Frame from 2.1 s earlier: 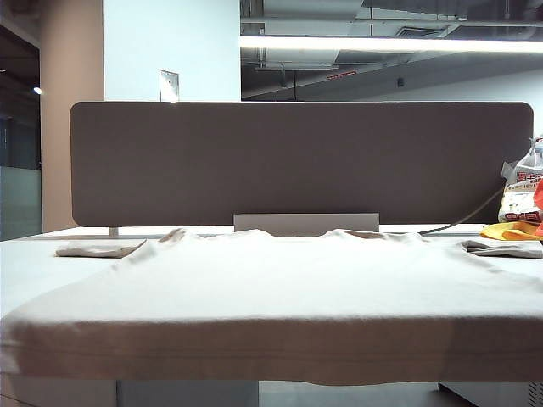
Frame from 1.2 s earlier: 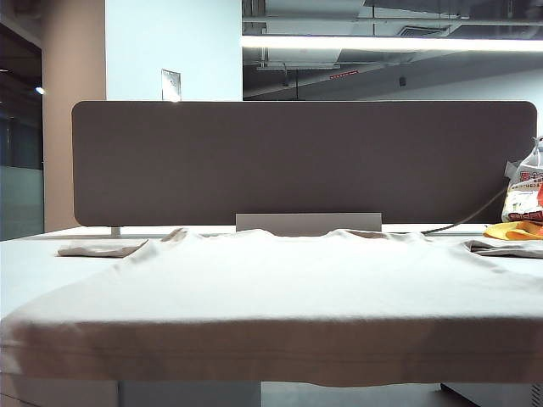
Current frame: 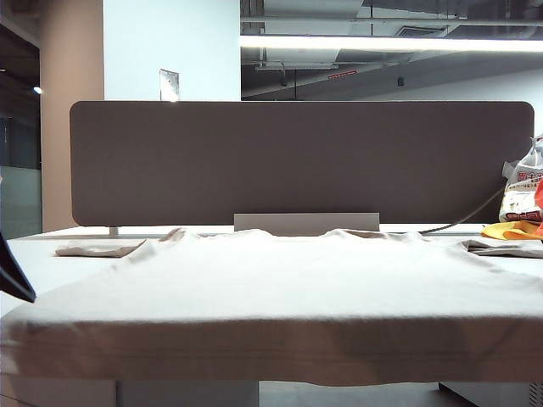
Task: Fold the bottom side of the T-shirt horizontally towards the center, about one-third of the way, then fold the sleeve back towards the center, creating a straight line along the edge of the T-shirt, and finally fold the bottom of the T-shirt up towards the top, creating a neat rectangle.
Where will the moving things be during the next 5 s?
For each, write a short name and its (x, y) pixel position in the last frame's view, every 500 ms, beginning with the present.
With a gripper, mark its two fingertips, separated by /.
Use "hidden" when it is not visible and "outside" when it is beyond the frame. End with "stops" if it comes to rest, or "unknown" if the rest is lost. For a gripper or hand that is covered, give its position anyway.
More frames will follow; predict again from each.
beige T-shirt: (290, 298) (290, 298) (290, 298) (290, 298) (290, 298) (290, 297) (292, 297) (299, 283) (304, 263) (306, 242) (309, 244)
robot's left gripper: outside/(27, 297) outside/(56, 337) (5, 369)/(58, 336) (31, 352)/(46, 342) (41, 348)/(44, 346) (56, 340)/(60, 337) (72, 331)/(75, 327) (91, 280)/(94, 276) (103, 210)/(106, 206) (109, 183)/(112, 181) (133, 191)/(136, 189)
robot's right gripper: outside outside outside outside outside outside outside (527, 184)/(530, 187) (527, 177)/(530, 180) (519, 172)/(521, 175) (489, 175)/(491, 178)

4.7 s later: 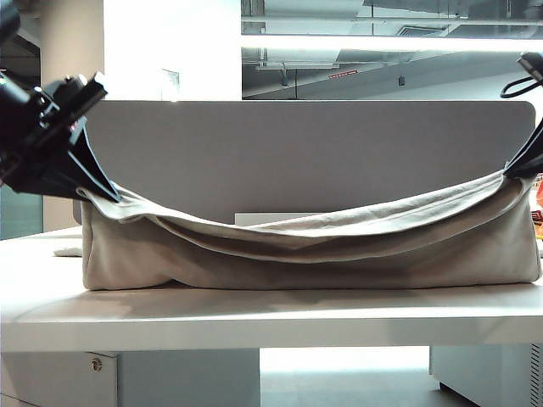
beige T-shirt: (307, 245) (310, 243) (311, 243) (312, 244) (312, 247) (311, 255) stops
robot's left gripper: (112, 201)/(115, 199) (145, 183)/(147, 181) (157, 202)/(159, 201) (162, 209)/(164, 208) (148, 212)/(170, 203) (106, 233)/(158, 217) (103, 258)/(157, 236) (103, 264)/(149, 245) (123, 271)/(144, 262) (128, 268)/(139, 264) (126, 274)/(129, 273)
robot's right gripper: (505, 171)/(507, 173) (484, 179)/(486, 181) (469, 187)/(472, 189) (464, 192)/(467, 194) (457, 205)/(467, 215) (462, 189)/(499, 222) (483, 233)/(521, 260) (485, 247)/(517, 267) (496, 255)/(512, 264) (506, 267)/(511, 269) (513, 276)/(517, 278)

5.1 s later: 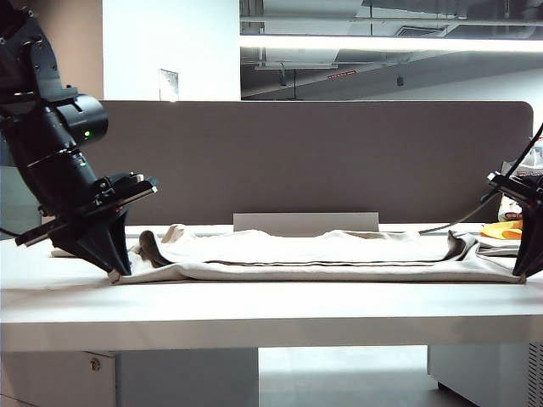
beige T-shirt: (312, 259) (311, 267) (308, 275) (301, 287) stops
robot's left gripper: (125, 280)/(128, 279) (102, 292)/(105, 290) (46, 293)/(50, 291) (11, 312)/(33, 303) (4, 252)/(78, 232) (31, 209)/(95, 201) (3, 243)/(64, 237) (12, 260)/(70, 257) (17, 264)/(67, 261) (65, 264)/(68, 264) (97, 225)/(100, 225)
robot's right gripper: (515, 277)/(519, 279) outside outside outside outside outside (537, 238)/outside outside outside outside (540, 232)/outside

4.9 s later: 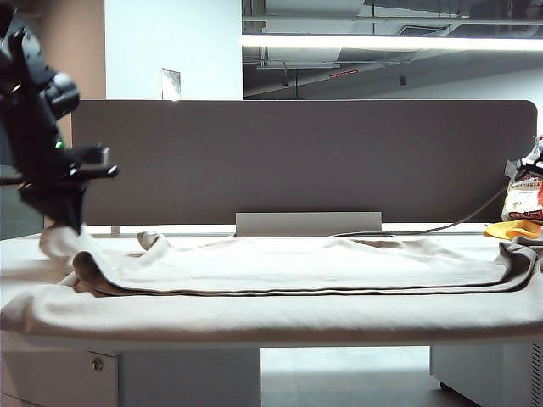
robot's left gripper: (76, 235)/(79, 235) (204, 217)/(207, 216) (177, 207)/(224, 202) (148, 221)/(197, 215) (149, 221)/(198, 215) (137, 229)/(188, 222) (84, 218)/(140, 201) (18, 222)/(91, 189) outside/(75, 248) outside/(72, 275) outside/(67, 302)
robot's right gripper: outside (517, 228)/(521, 229) (480, 206)/(483, 208) (373, 182)/(420, 211) (358, 215)/(412, 225) (398, 227)/(456, 236) (454, 182)/(517, 196) (509, 197)/outside outside outside outside

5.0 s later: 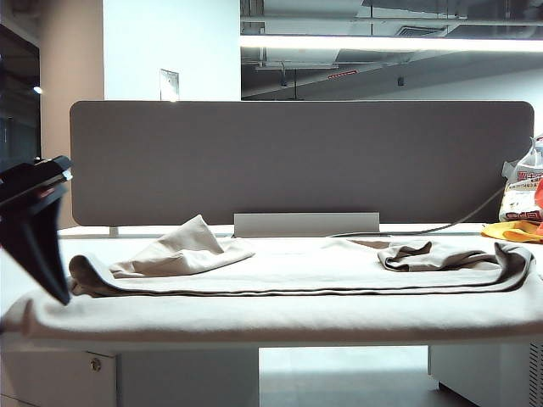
beige T-shirt: (294, 289) (296, 288) (301, 271) (307, 239) (311, 229) (315, 240) (317, 248) (318, 253) stops
robot's left gripper: outside/(66, 302) (30, 313)/(35, 311) (50, 255)/(53, 254) (97, 143)/(99, 142) (128, 177)/(130, 176) (153, 193)/(155, 193) (134, 183)/(179, 186) (127, 145)/(136, 146) (71, 77)/(83, 76) outside outside
robot's right gripper: outside outside outside (531, 169)/(536, 170) (477, 176)/(481, 177) (455, 184)/(458, 186) (429, 167)/(475, 182) (453, 173)/(455, 174) (485, 112)/(487, 114) outside outside

